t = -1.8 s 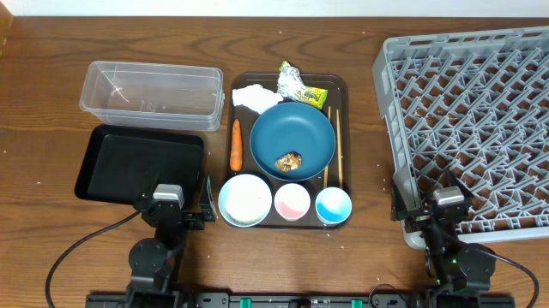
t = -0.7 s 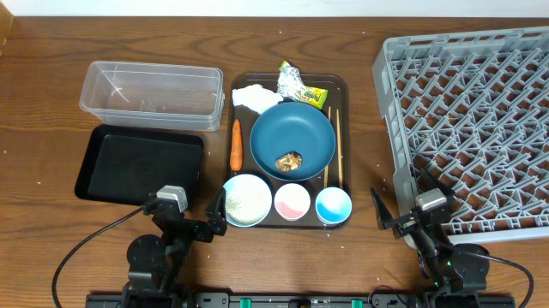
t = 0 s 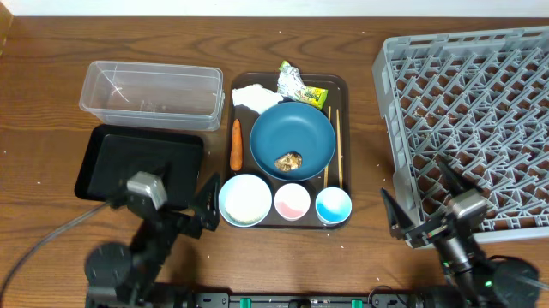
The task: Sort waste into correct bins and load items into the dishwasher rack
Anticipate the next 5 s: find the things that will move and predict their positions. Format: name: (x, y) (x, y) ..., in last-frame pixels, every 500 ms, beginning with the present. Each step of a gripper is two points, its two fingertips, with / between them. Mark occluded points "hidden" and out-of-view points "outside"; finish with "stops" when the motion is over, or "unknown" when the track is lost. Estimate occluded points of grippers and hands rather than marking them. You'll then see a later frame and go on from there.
pink cup: (292, 201) (292, 201) (292, 201) (292, 201) (289, 199) (290, 173) (310, 161) (321, 166) (317, 162) (382, 135) (492, 138)
robot's left gripper: (173, 162)/(216, 172) (196, 158)/(238, 150) (229, 188)/(273, 189) (261, 193)/(282, 198) (274, 197)/(275, 197) (256, 163)/(258, 163) (309, 154)/(309, 154) (313, 159)/(313, 159) (312, 157)/(312, 158) (272, 124)/(288, 129) (268, 124)/(285, 126)
robot's right gripper: (385, 187)/(434, 162) (376, 150)/(417, 136) (395, 151)/(435, 161) (400, 162)/(440, 175) (401, 162)/(441, 175) (398, 159)/(438, 171) (366, 170)/(369, 140) (347, 197)/(337, 155) (322, 185)/(318, 155) (351, 149)/(368, 140) (505, 143)/(527, 162)

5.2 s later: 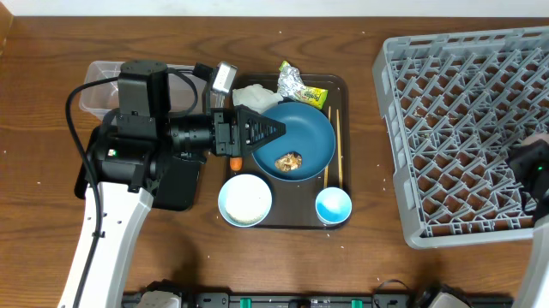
pink cup: (535, 150) (511, 173) (505, 171) hidden hidden hidden (507, 170) hidden hidden (507, 170) (507, 170)
robot's left gripper: (267, 127)/(284, 128) (267, 127)/(285, 128) (259, 148)/(287, 146) (254, 150)/(285, 149) (253, 155)/(284, 154) (253, 155)/(284, 154) (253, 155)/(284, 154) (252, 168)/(286, 170) (288, 186)/(325, 212) (308, 195)/(328, 205) (312, 203)/(313, 204)
robot's right gripper: (522, 154)/(539, 175) (492, 156)/(515, 196) (501, 150)/(519, 178) (477, 165)/(477, 165) (500, 164)/(500, 164) (496, 165)/(496, 165) (504, 174)/(504, 174) (500, 162)/(503, 165) (478, 150)/(502, 176) (473, 153)/(498, 180) (468, 154)/(493, 181)

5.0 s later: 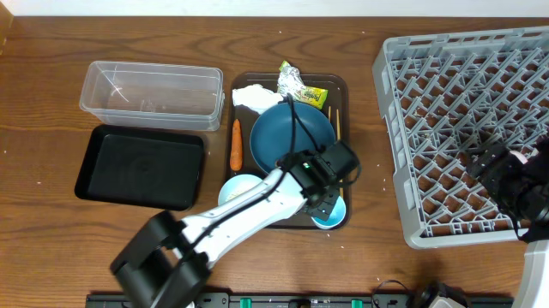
light blue cup: (328, 210) (311, 148) (321, 145) (325, 154) (336, 147) (373, 124) hidden hidden hidden (544, 159) hidden
robot's left gripper: (312, 203)/(313, 204) (286, 137)/(287, 137) (309, 145)/(309, 145) (317, 149)/(317, 149) (310, 140)/(320, 148) (297, 130)/(309, 135) (295, 139)/(308, 143) (295, 138)/(308, 143) stops
robot's right gripper: (468, 154)/(493, 181) (418, 150)/(433, 150) (374, 182)/(372, 152) (341, 192)/(338, 155) (329, 175)/(333, 152) (455, 126)/(475, 132) outside outside outside outside (517, 134)/(522, 151)

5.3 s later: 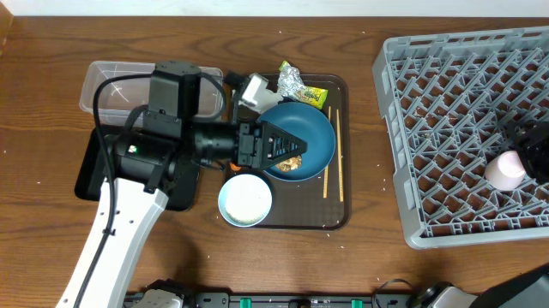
dark blue plate: (293, 141) (293, 141) (293, 141) (274, 148) (227, 164) (181, 180) (134, 170) (124, 154) (121, 151) (158, 147) (302, 139)
brown food scrap: (288, 161) (288, 161) (288, 161) (274, 166) (240, 178) (205, 190) (158, 179) hidden (175, 169) hidden hidden
robot's left gripper: (286, 145)/(304, 148) (222, 161)/(259, 161) (240, 146)/(264, 146) (255, 149)/(258, 149) (251, 146)/(252, 146) (148, 186)/(149, 185) (90, 184)/(91, 184) (90, 161)/(91, 160) (89, 157)/(90, 157) (123, 140)/(125, 140) (253, 138)/(254, 138)
robot's right gripper: (510, 122)/(516, 138) (438, 135)/(454, 143) (417, 149)/(438, 156) (419, 153)/(441, 162) (419, 154)/(443, 163) (420, 150)/(445, 159) (421, 146)/(447, 154) (421, 145)/(447, 154) (421, 145)/(447, 154) (411, 146)/(435, 150) (377, 147)/(394, 139)

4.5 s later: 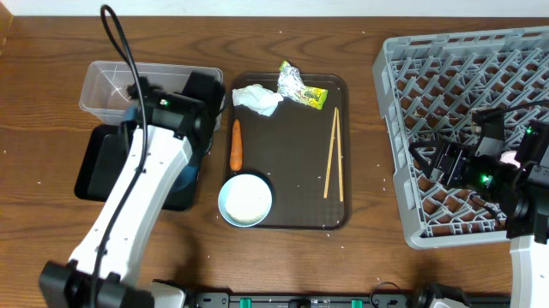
dark blue plate: (158, 147) (302, 139) (363, 118) (423, 97) (494, 61) (533, 52) (534, 60) (526, 67) (517, 76) (508, 84) (499, 89)
robot's left gripper: (123, 140)/(125, 140) (253, 138)/(254, 138) (285, 148)/(287, 148) (267, 145)/(313, 153) (265, 148)/(312, 157) (266, 149)/(312, 158) (264, 152)/(311, 161) (264, 152)/(310, 161) (261, 156)/(308, 165) (257, 162)/(305, 170) (250, 158)/(298, 167)
robot's right gripper: (411, 146)/(435, 150) (377, 147)/(394, 139) (376, 145)/(376, 145) (445, 121)/(445, 121) outside outside outside outside (545, 58)/outside (503, 45)/outside (460, 63)/(512, 61)

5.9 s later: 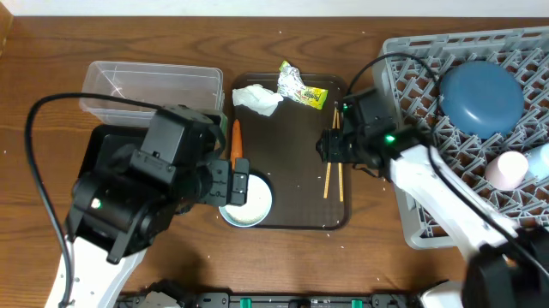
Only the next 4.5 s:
wooden chopstick: (330, 152) (327, 150) (338, 142) (400, 116) (414, 120) hidden (410, 139) stops
wooden chopstick: (340, 155) (340, 155) (340, 155) (340, 155) (340, 155) (340, 155) (340, 155) (340, 151) (340, 143) (434, 119)
robot's right gripper: (318, 147)/(337, 148) (320, 162)/(326, 164) (328, 147)/(328, 147) (405, 131)/(405, 131) (414, 128)/(416, 128) (347, 137)/(360, 132) (334, 151)/(346, 151) (336, 157)/(340, 157) (340, 144)/(340, 144) (432, 125)/(432, 125)

